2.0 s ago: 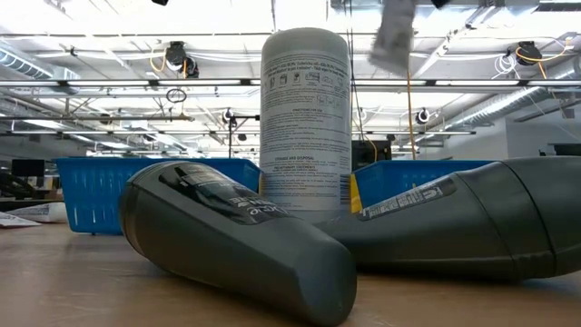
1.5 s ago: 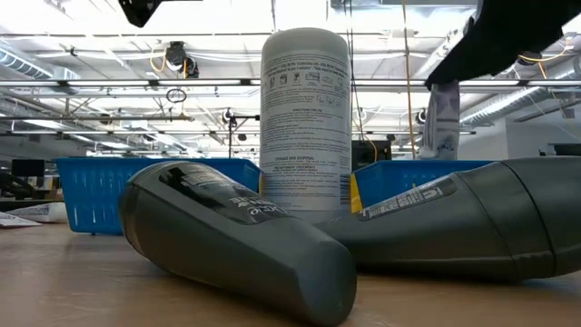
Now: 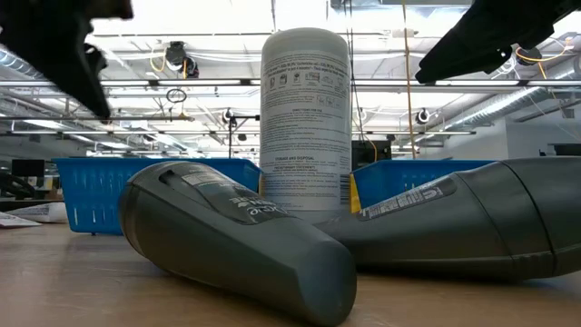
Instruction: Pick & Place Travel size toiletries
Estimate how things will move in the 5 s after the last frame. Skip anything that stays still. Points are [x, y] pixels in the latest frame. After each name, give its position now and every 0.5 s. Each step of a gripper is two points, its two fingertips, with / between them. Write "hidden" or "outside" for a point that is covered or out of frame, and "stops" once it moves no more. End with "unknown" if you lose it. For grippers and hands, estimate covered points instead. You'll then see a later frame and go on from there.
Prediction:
white and red toothpaste tube: [44, 213] [44, 213] [44, 213] [44, 213] [41, 214] [32, 214] [34, 211] [62, 157] [119, 66] hidden hidden
robot's left gripper: [113, 122]/[105, 116] [84, 143]/[70, 145] [91, 162]/[77, 163] [75, 199]/[57, 204] [71, 220]/[54, 225] [60, 223]/[56, 224] [73, 218]/[69, 220] [95, 172]/[92, 173] [168, 59]/[168, 58] outside outside
robot's right gripper: [423, 69]/[420, 79] [423, 69]/[420, 79] [425, 70]/[422, 80] [425, 70]/[422, 80] [425, 70]/[422, 80] [426, 71]/[422, 80] [426, 71]/[422, 80] [426, 71]/[422, 80] [425, 71]/[422, 80] [411, 40]/[408, 53] outside

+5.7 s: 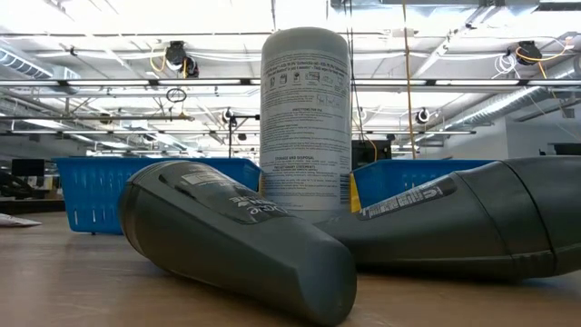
white and red toothpaste tube: hidden hidden hidden hidden hidden hidden hidden [448, 54] [446, 102] [446, 124] hidden
robot's left gripper: outside outside outside outside outside outside outside outside outside [113, 54]/[108, 47] [70, 75]/[63, 70]
robot's right gripper: outside outside outside outside outside outside outside [483, 68]/[483, 68] [491, 125]/[491, 125] [486, 139]/[486, 139] [480, 137]/[473, 139]

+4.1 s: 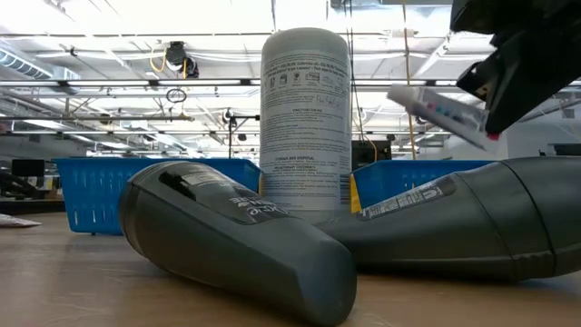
white and red toothpaste tube: [446, 114] [446, 126] hidden hidden hidden hidden hidden hidden hidden hidden hidden
white and red toothpaste tube: [5, 221] [5, 221] [5, 221] [5, 221] [5, 221] [5, 221] [6, 216] [8, 211] [8, 209] [9, 208] [22, 169]
robot's left gripper: outside [105, 59]/[100, 52] [47, 81]/[37, 77] outside outside outside outside outside outside outside outside
robot's right gripper: [488, 131]/[488, 131] [488, 140]/[487, 140] [477, 133]/[469, 136] [450, 95]/[439, 104] [462, 79]/[447, 91] stops

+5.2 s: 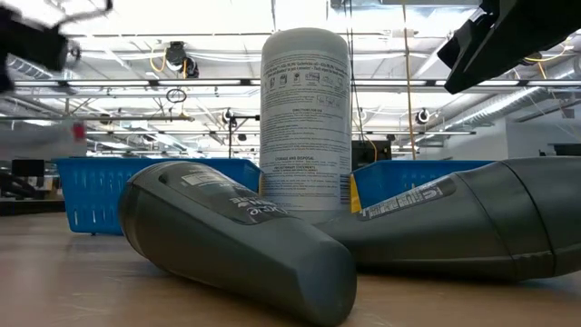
robot's left gripper: outside [97, 5]/[95, 1] outside outside outside outside outside outside outside outside outside
robot's right gripper: [465, 78]/[450, 89] [454, 57]/[439, 71] outside/[408, 1] outside outside outside outside outside outside outside outside

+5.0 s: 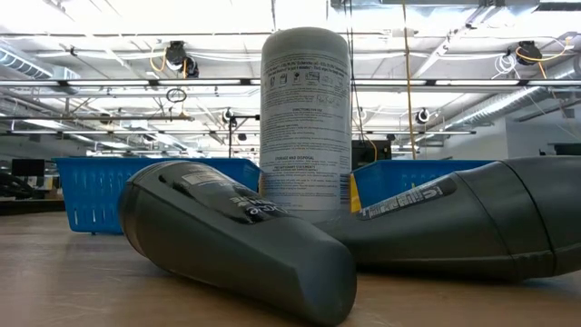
white and red toothpaste tube: hidden [428, 15] [444, 85] [458, 127] hidden hidden hidden hidden hidden hidden hidden
dark grey Dove bottle: [236, 239] [236, 239] [236, 239] [236, 239] [236, 239] [236, 239] [236, 239] [236, 239] [245, 239] [253, 237] [258, 234]
robot's left gripper: outside outside outside outside outside outside [243, 42]/outside [241, 104]/[179, 58] [220, 195]/[150, 199] [215, 214]/[133, 229] [235, 226]/[155, 257]
robot's right gripper: outside outside [426, 53]/[426, 53] [438, 96]/[438, 96] [437, 96]/[433, 100] [458, 7]/[438, 27] [466, 1]/[444, 23] stops

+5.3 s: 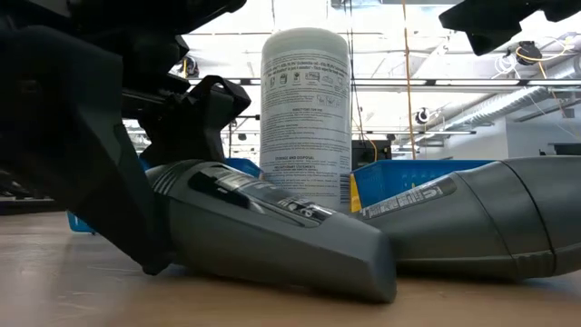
dark grey Dove bottle: [261, 232] [269, 99] [268, 18] hidden hidden hidden hidden hidden hidden hidden hidden
robot's left gripper: [227, 229]/[174, 250] [225, 182]/[172, 195] [267, 10]/[263, 4] outside outside outside outside outside outside outside outside
robot's right gripper: outside/[444, 22] outside/[444, 22] outside/[442, 11] outside outside outside outside outside outside outside outside

